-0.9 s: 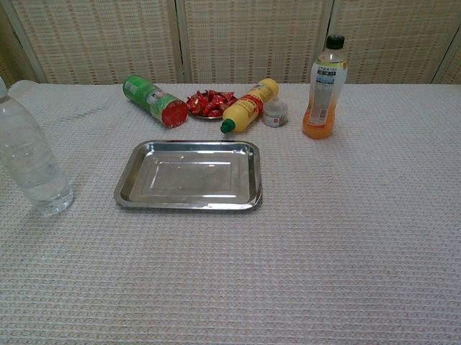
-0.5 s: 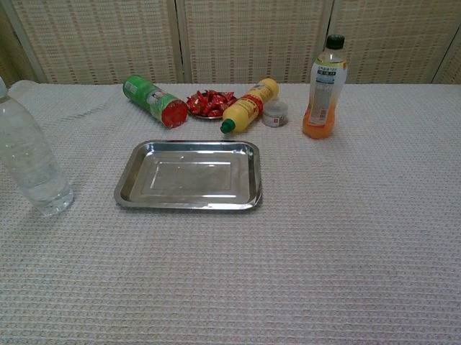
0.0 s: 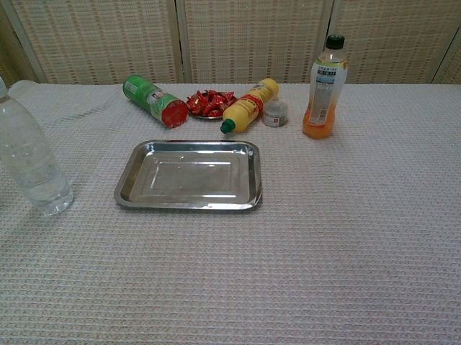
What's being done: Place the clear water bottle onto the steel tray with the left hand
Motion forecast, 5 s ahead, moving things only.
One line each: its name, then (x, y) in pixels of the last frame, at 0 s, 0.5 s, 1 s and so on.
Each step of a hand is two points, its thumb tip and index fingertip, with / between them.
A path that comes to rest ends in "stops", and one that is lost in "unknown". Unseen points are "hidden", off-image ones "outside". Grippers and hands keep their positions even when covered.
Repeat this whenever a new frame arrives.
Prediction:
clear water bottle: (29, 152) (36, 148) (37, 146) (35, 146) (20, 130) (13, 105) (26, 109) (9, 81) (21, 114) (36, 125) (96, 92)
left robot hand: outside (27, 188)/(27, 130) (41, 180)/(40, 128) (49, 172)/(49, 132) (45, 169)/(49, 141) outside (50, 155)/(56, 119) outside (35, 131)/(37, 94) (54, 147)/(57, 113) (118, 118)/(121, 84)

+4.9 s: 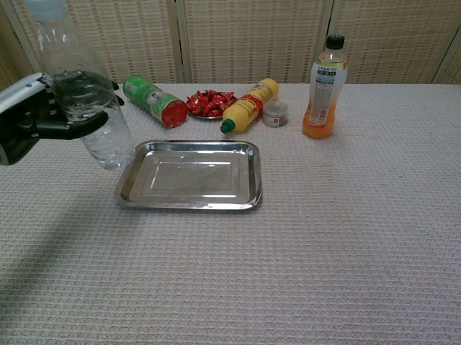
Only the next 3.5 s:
clear water bottle: (84, 89) (173, 109) (176, 129) (167, 129) (157, 130) (145, 130) stops
left robot hand: (107, 116)/(110, 81) (188, 134)/(189, 105) (190, 152)/(192, 116) (180, 153)/(180, 111) (168, 155)/(168, 109) (149, 166)/(151, 121) (109, 172)/(122, 122) outside

